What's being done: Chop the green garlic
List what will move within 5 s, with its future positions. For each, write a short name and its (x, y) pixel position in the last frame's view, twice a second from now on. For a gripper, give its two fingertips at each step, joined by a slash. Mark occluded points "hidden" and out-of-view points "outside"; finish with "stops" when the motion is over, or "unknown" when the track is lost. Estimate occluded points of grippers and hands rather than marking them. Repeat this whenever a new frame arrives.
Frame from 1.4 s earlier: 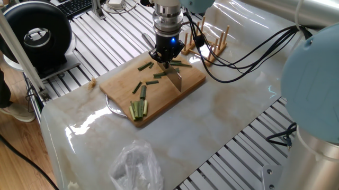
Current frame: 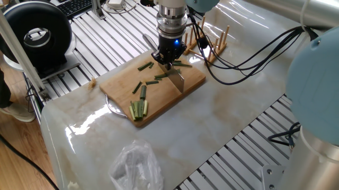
gripper: (170, 72)/(170, 72) (170, 73)/(171, 73) (170, 72)/(170, 72) (169, 70)/(169, 70) (167, 68)/(167, 68) (165, 66)/(165, 66) (163, 65)/(163, 65) (162, 63)/(163, 63) (163, 65)/(163, 64) (165, 68)/(165, 67) (167, 70)/(168, 70)

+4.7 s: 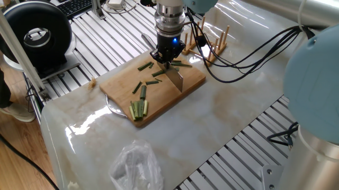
steel cleaver: (167, 68) (168, 69) (169, 70) (168, 65) (169, 58) (171, 53) (173, 47) (173, 40) (174, 35) (175, 33) (176, 33)
gripper: (166, 68)/(166, 68) (168, 71)/(168, 71) (168, 71)/(169, 71) (168, 67)/(168, 67) (168, 58)/(168, 58) (172, 53)/(172, 53) (173, 47)/(173, 46) (173, 38)/(173, 38) (173, 35)/(174, 35) stops

